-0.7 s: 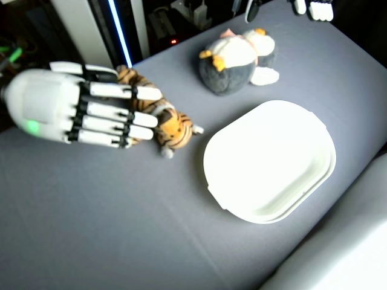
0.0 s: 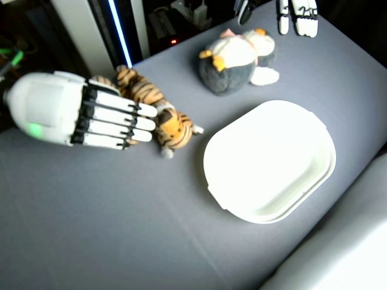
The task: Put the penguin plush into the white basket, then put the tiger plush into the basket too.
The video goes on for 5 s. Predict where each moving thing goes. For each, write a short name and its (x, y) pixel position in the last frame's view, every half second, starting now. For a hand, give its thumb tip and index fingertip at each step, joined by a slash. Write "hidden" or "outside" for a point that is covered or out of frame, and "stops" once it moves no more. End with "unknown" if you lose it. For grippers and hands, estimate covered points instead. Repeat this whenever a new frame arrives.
grey and white penguin plush: (237, 61) (238, 60) (239, 59) (256, 57) (291, 66) (304, 108) (307, 123) stops
orange striped tiger plush: (151, 110) (151, 110) (151, 110) (151, 110) (151, 110) (151, 110) (151, 110) (151, 110) (154, 111) (160, 112) (189, 129)
left robot hand: (120, 94)/(157, 112) (120, 95)/(157, 112) (121, 97)/(157, 113) (121, 98)/(157, 114) (121, 101)/(156, 116) (121, 101)/(156, 117) (120, 89)/(158, 93) (123, 76)/(161, 72) (134, 78)/(166, 76) (147, 86)/(171, 88) (182, 91)/(211, 96)
right robot hand: (241, 24)/(284, 33) (243, 30)/(271, 54) (246, 35)/(260, 69) (262, 32)/(282, 60) (295, 36)/(328, 59) (297, 68)/(344, 91) (283, 63)/(330, 73) (264, 40)/(309, 38) (256, 32)/(302, 29) (256, 34)/(298, 33) (254, 34)/(296, 34)

